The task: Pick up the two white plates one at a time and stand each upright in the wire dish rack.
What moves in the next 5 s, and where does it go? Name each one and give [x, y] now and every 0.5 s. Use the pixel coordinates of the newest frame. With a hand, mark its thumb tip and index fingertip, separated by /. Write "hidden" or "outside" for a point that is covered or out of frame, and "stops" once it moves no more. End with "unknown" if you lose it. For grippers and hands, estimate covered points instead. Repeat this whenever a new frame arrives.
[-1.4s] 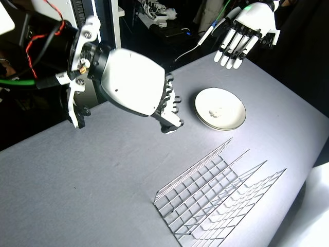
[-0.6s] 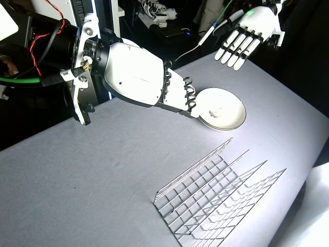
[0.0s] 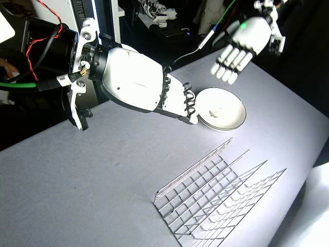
left robot hand: [145, 68]/[192, 99] [152, 64]/[194, 92] [158, 61]/[196, 85] [164, 58]/[198, 78] [178, 77]/[212, 95] [189, 90]/[222, 102] [190, 101]/[223, 105] [181, 120]/[219, 108] [181, 129]/[218, 109] [188, 130]/[221, 111] [195, 130]/[225, 111]
right robot hand: [213, 45]/[213, 73] [215, 53]/[215, 82] [216, 61]/[216, 91] [217, 69]/[218, 99] [214, 72]/[215, 102] [206, 79]/[212, 105] stops

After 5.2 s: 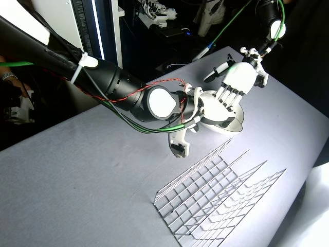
white plate: [217, 112] [217, 112] [217, 111] [217, 111] [220, 105] [223, 101] [234, 96] [237, 116] [240, 137] [239, 158] [228, 181]
left robot hand: [197, 130]/[226, 111] [200, 125]/[226, 109] [204, 119]/[226, 107] [207, 114]/[226, 104] [209, 108]/[233, 98] [213, 98]/[237, 91] [225, 88]/[250, 84] [229, 105]/[256, 102] [233, 123]/[262, 121] [234, 142]/[265, 142] [221, 167]/[253, 172]
right robot hand: [205, 81]/[211, 105] [211, 73]/[219, 99] [217, 64]/[228, 93] [223, 56]/[237, 86] [225, 52]/[240, 81] [226, 55]/[240, 84] [225, 58]/[238, 89] [222, 61]/[233, 92] [218, 64]/[228, 95] [215, 67]/[224, 98] [213, 70]/[223, 101]

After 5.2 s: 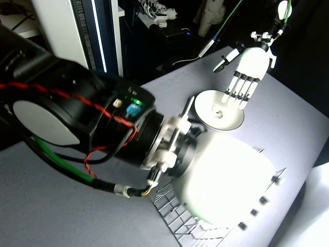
white plate: [220, 110] [220, 110] [220, 110] [220, 110] [220, 110] hidden [220, 110] [225, 109] [227, 109] stops
wire dish rack: [217, 198] [216, 196] [214, 195] [212, 194] stops
left robot hand: [212, 174]/[242, 179] [209, 176]/[231, 183] [207, 173]/[236, 181] [205, 171]/[241, 180] [204, 168]/[246, 178] [213, 147]/[272, 148] [212, 112]/[281, 106] [198, 105]/[255, 81] [190, 109]/[232, 85] [191, 116]/[225, 97] [198, 121]/[228, 103]

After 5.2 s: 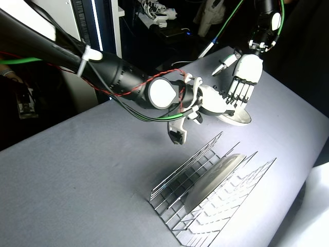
white plate: [228, 108] [228, 108] [228, 108] [228, 108] [226, 108] [224, 109] [222, 105] [220, 95] [224, 89] [234, 90] [232, 113]
left robot hand: [201, 122]/[230, 104] [205, 121]/[231, 104] [209, 121]/[232, 103] [213, 120]/[233, 103] [213, 117]/[232, 103] [213, 114]/[232, 102] [211, 107]/[232, 97] [210, 94]/[232, 86] [214, 85]/[236, 79] [225, 82]/[247, 82] [224, 103]/[247, 105]
right robot hand: [212, 75]/[226, 105] [212, 75]/[226, 105] [213, 75]/[226, 105] [213, 75]/[226, 105] [216, 72]/[229, 103] [219, 68]/[232, 101] [225, 67]/[238, 100] [232, 67]/[246, 99] [232, 68]/[246, 100] [231, 68]/[246, 100] [230, 69]/[245, 100]

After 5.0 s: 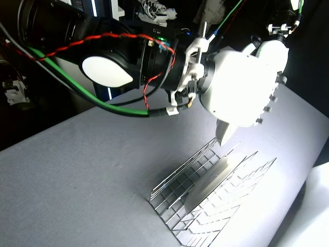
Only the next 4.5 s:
white plate: [215, 183] [215, 183] [216, 192] [218, 203] [218, 204] [222, 209] stops
white plate: [232, 113] [224, 135] [216, 150] [216, 156] [215, 158] [216, 162] [218, 160] stops
wire dish rack: [210, 192] [210, 192] [215, 196] [221, 200] [222, 200] [224, 202] stops
left robot hand: [224, 103]/[247, 105] [215, 126]/[238, 130] [208, 140]/[230, 144] [207, 146]/[229, 148] [206, 148]/[228, 148] [207, 152]/[237, 153] [207, 146]/[256, 143] [207, 133]/[271, 121] [212, 107]/[273, 79] [187, 97]/[236, 61]
right robot hand: [230, 69]/[245, 100] [229, 70]/[245, 100] [229, 70]/[245, 100] [228, 70]/[244, 100] [228, 70]/[243, 100] [227, 70]/[242, 100] [223, 68]/[236, 98] [212, 58]/[218, 87] [215, 50]/[226, 81] [215, 48]/[222, 82]

